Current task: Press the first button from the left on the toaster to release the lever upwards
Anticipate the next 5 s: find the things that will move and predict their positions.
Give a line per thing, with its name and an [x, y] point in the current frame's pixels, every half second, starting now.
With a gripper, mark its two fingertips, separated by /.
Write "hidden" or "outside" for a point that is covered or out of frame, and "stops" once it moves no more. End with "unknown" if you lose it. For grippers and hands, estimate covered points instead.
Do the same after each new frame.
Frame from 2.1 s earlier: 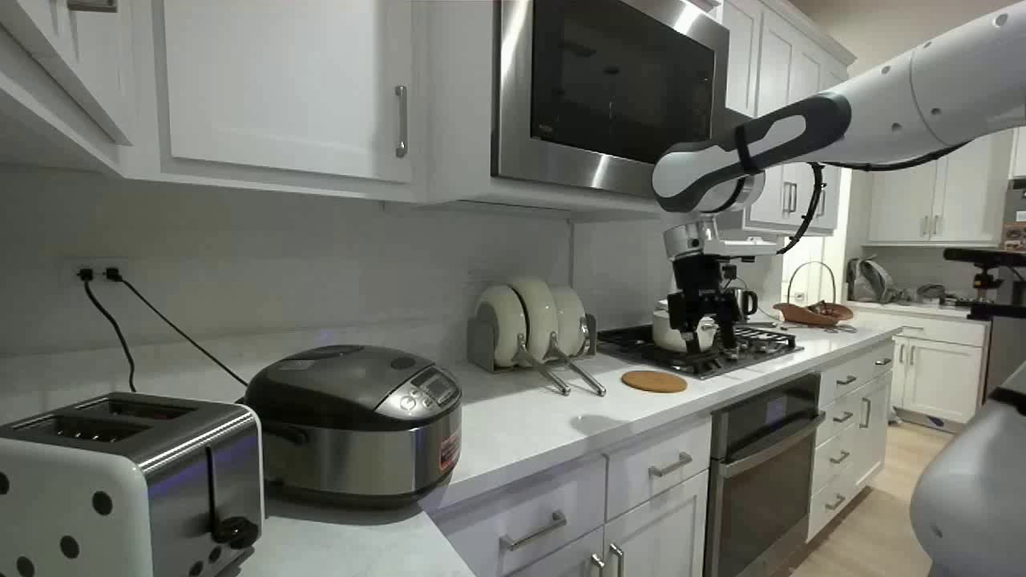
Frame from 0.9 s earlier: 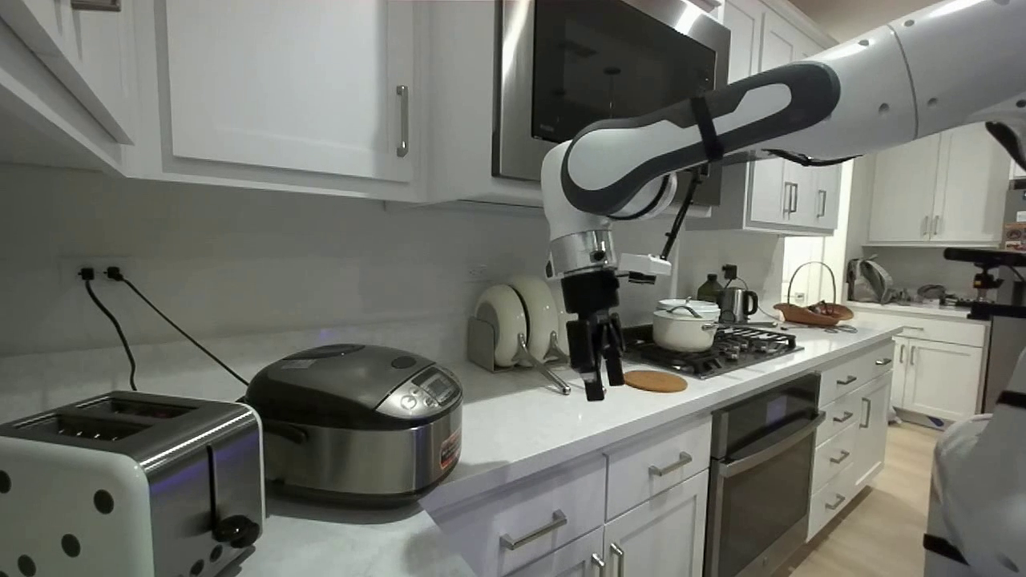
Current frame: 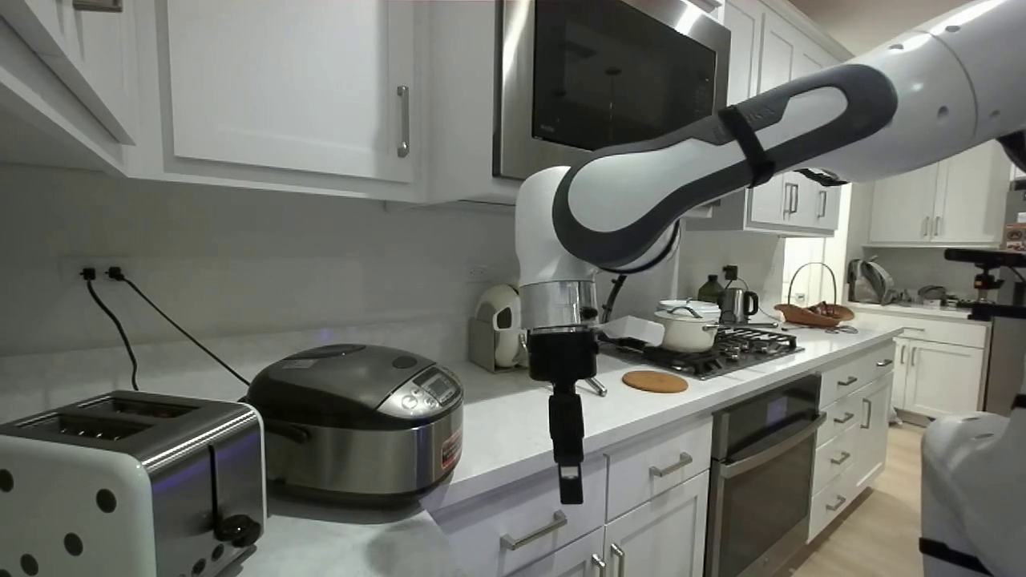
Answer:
gripper: [567, 473]/[569, 501] [519, 476]/[511, 519] [459, 488]/[422, 535] [422, 508]/[369, 558] [422, 518]/[370, 570] [374, 548]/outside outside outside outside outside outside

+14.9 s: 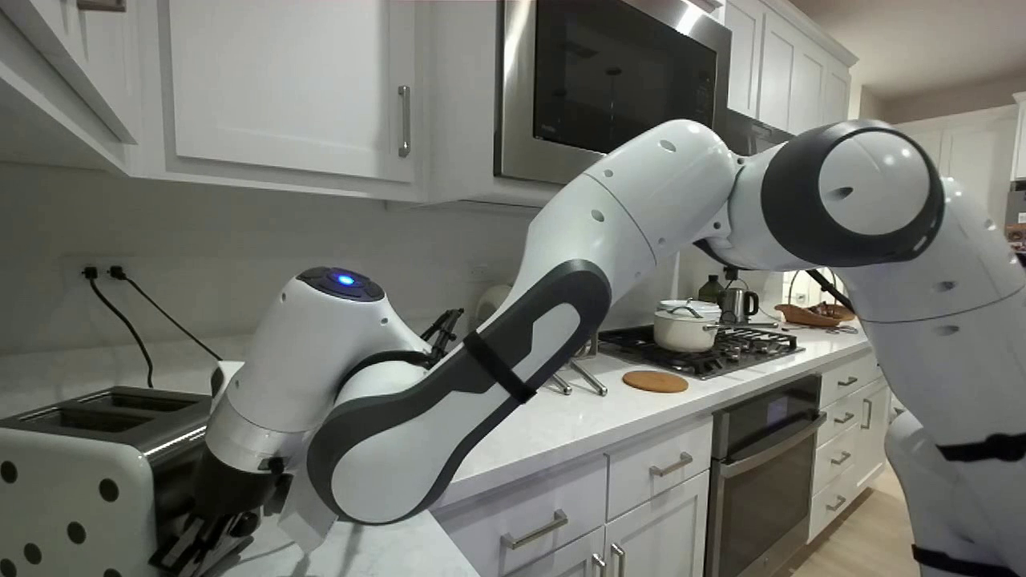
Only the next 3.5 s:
gripper: [182, 574]/[181, 575] outside [269, 544]/[268, 545] [288, 543]/[287, 544] [318, 564]/[317, 564] [357, 489]/[331, 505] [411, 430]/[357, 451] [424, 434]/[369, 455]

